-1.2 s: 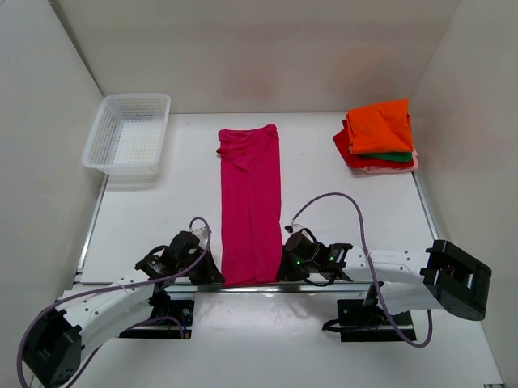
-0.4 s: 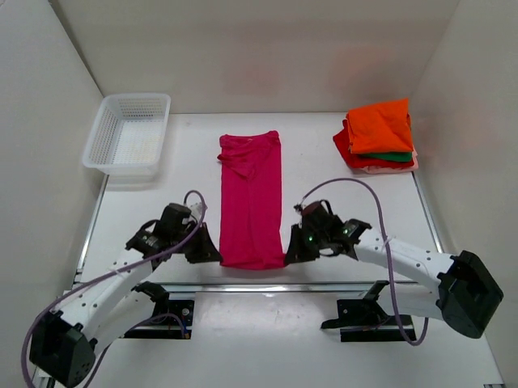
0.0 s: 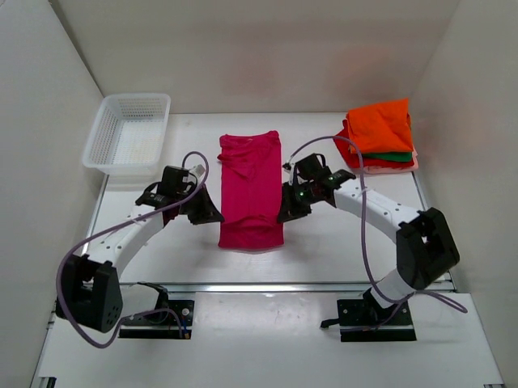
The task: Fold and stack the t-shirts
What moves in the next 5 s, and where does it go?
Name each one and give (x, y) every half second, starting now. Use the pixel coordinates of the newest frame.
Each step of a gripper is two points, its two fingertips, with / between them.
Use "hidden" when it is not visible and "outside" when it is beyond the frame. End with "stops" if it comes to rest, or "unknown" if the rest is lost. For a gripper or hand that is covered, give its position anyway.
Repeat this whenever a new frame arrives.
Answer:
magenta t-shirt: (251, 191) (251, 187) (251, 187) (251, 187) (251, 187) (255, 202) (263, 220) (264, 201) (265, 191) stops
robot's left gripper: (223, 219)/(223, 219) (223, 205)/(223, 205) (213, 181)/(220, 177) (211, 244)/(220, 239) (217, 235)/(224, 231) (224, 257)/(224, 257) (221, 269)/(221, 269) (227, 202)/(227, 202) (237, 159)/(237, 159) (224, 145)/(227, 142) (251, 185)/(254, 182)
robot's right gripper: (278, 220)/(278, 220) (278, 201)/(278, 201) (283, 185)/(295, 186) (285, 239)/(297, 240) (274, 233)/(277, 234) (277, 260)/(277, 260) (287, 275)/(287, 275) (288, 201)/(288, 201) (295, 171)/(295, 171) (299, 148)/(316, 154) (279, 187)/(299, 192)

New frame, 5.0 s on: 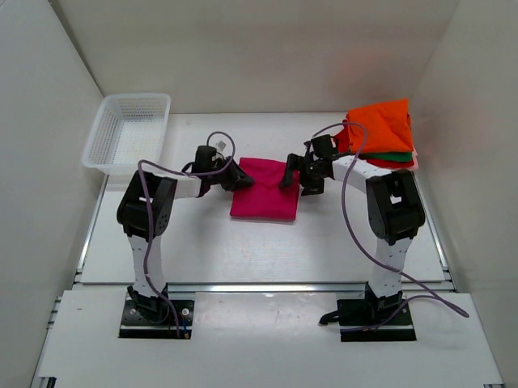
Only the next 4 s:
magenta t-shirt: (265, 190) (261, 190) (293, 169) (353, 134) (374, 125) (380, 119) (379, 121) (378, 122) (384, 120)
robot's left gripper: (250, 183)/(254, 179) (246, 189)/(249, 185) (238, 176)/(240, 172) (238, 175)/(240, 171) (239, 182)/(242, 179) (241, 188)/(244, 185) (235, 195)/(246, 181) (217, 200)/(231, 187) (187, 184)/(210, 184)
robot's right gripper: (280, 187)/(301, 192) (275, 189)/(277, 190) (298, 142)/(299, 142) (360, 126)/(360, 126) (385, 112)/(386, 112) (401, 108)/(402, 108) (398, 118)/(406, 117) (384, 99)/(417, 96) (312, 190)/(340, 182)

